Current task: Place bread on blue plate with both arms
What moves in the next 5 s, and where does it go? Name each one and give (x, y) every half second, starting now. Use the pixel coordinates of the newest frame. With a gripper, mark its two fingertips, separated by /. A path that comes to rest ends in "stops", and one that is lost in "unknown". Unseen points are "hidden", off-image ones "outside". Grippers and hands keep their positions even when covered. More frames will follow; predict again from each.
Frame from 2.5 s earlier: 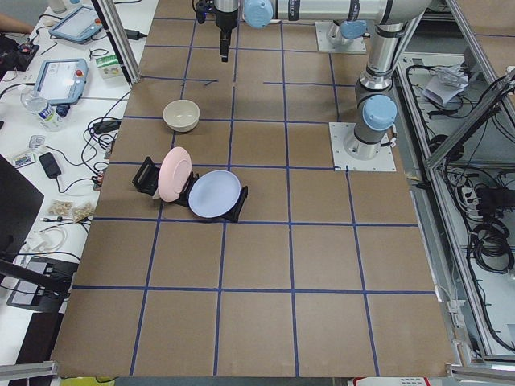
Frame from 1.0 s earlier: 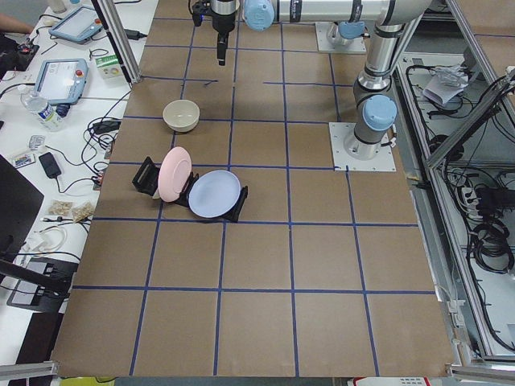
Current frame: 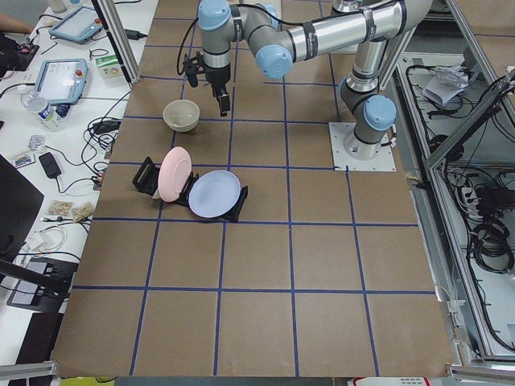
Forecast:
blue plate: (215, 194) (215, 194) (215, 194) (215, 194) (214, 194) (215, 193) (217, 182) (223, 144) (228, 105) (225, 70) (222, 62)
left gripper: (224, 116)/(228, 110) (223, 162)/(229, 156) (223, 205)/(231, 200) (227, 217)/(235, 213) (229, 215)/(234, 212) (231, 213)/(235, 210) (233, 200)/(237, 198) (236, 162)/(240, 160) (239, 123)/(243, 121) (235, 86)/(239, 85) (231, 78)/(234, 76)

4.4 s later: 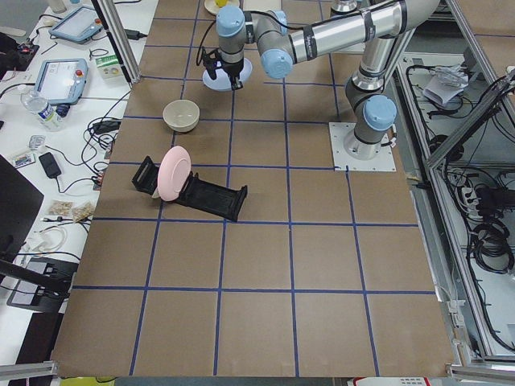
blue plate: (227, 73) (221, 61) (227, 69) (230, 75) stops
yellow ridged bread: hidden hidden (237, 6) (236, 18) (233, 40) (232, 57) (233, 64) (233, 71) stops
left gripper: (237, 89)/(241, 88) (231, 77)/(234, 76) (233, 84)/(235, 83) (233, 88)/(236, 86) (231, 88)/(234, 84) (231, 85)/(233, 80) (235, 77)/(236, 72) (239, 69)/(239, 64) (240, 65)/(240, 60) stops
right gripper: outside outside (236, 10)/(236, 5) (234, 22)/(234, 16) (232, 44)/(232, 38) (229, 58)/(229, 53) (227, 59)/(225, 53) (224, 61)/(222, 54) outside outside outside

